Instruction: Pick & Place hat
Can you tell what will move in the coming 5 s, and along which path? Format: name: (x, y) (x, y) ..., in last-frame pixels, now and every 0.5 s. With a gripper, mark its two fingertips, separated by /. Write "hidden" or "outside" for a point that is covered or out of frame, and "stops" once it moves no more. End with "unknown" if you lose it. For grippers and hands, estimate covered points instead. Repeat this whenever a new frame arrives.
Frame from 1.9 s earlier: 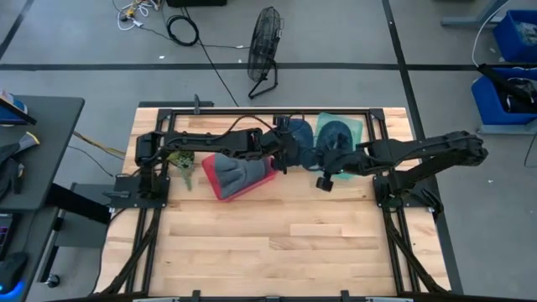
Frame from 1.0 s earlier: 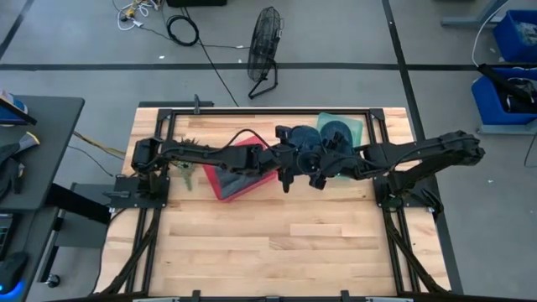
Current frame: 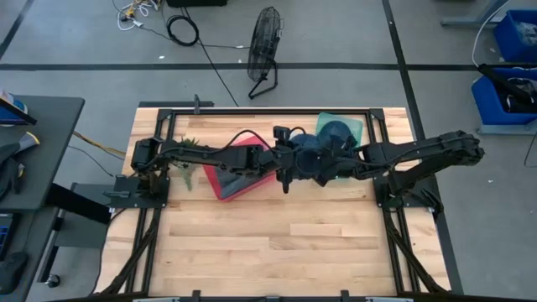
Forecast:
dark blue hat: (309, 156) (334, 151) (331, 145) (329, 138) stops
teal plastic bin: (337, 145) (336, 145) (334, 143) (331, 139) stops
robot's left gripper: (298, 143)/(298, 149) (244, 124)/(246, 131) (187, 100)/(193, 105) (185, 100)/(191, 105) (184, 100)/(190, 105) (185, 100)/(190, 105) (184, 102)/(190, 107) (183, 132)/(188, 137) (215, 181)/(215, 188) (219, 157)/(220, 163) (209, 160)/(210, 167)
robot's right gripper: (318, 153)/(319, 153) (353, 147)/(353, 147) (357, 147)/(358, 147) (345, 138)/(345, 138) (344, 135)/(345, 135) (344, 143)/(345, 142) (337, 141)/(344, 134) (342, 140)/(347, 132) (342, 167)/(342, 156) (354, 163)/(354, 153) (340, 169)/(341, 160)

